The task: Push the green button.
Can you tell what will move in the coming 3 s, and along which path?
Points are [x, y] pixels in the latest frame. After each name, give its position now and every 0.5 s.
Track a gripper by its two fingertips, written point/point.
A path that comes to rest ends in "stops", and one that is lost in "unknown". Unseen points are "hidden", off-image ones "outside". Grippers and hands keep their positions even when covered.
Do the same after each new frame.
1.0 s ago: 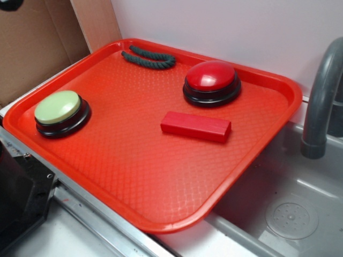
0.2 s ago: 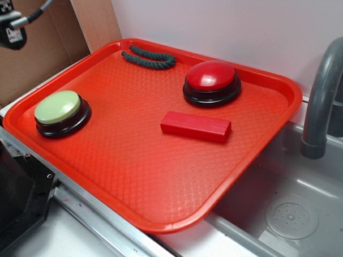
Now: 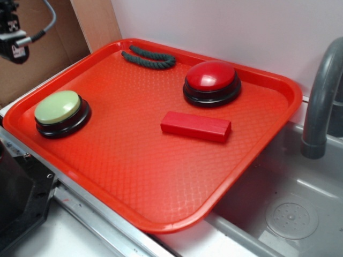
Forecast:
robot's right gripper: outside/[20, 61] [36, 83]/[53, 100] [62, 93]/[79, 111] [63, 96]/[80, 113] [37, 72]/[56, 90] [25, 57]/[47, 73] [22, 47]/[44, 63]

